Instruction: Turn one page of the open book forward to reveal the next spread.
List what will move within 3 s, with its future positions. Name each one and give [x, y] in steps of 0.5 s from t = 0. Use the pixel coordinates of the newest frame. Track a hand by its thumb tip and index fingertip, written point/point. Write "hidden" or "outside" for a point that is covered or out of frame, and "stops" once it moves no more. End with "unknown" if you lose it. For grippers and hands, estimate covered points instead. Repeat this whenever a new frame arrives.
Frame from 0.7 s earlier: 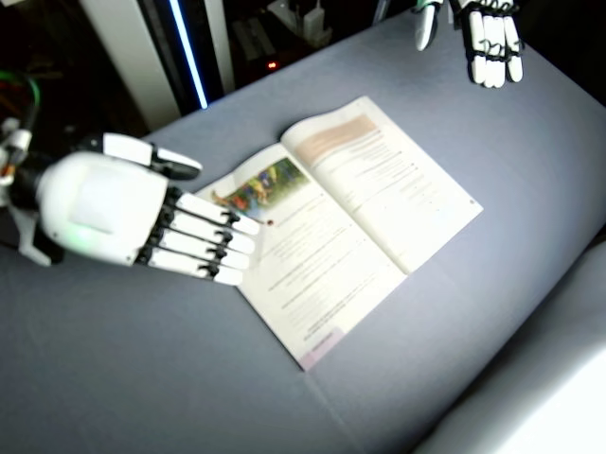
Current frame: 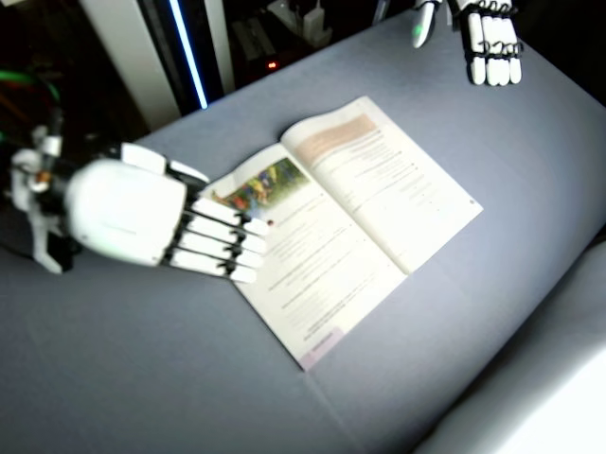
printed book page: [293, 252] [293, 252] [326, 228] [369, 195] [389, 173] [387, 167] [381, 184]
left robot hand: [208, 182]/[268, 228] [207, 197]/[260, 243] [243, 180]/[299, 221] [294, 138]/[350, 169] [334, 83]/[381, 93] [365, 17]/[409, 11] [365, 3]/[407, 0]
right robot hand: [417, 46]/[478, 83] [418, 47]/[478, 83] [417, 47]/[478, 84] [420, 45]/[483, 81] [427, 41]/[496, 76] [438, 39]/[509, 73] [435, 41]/[505, 76]

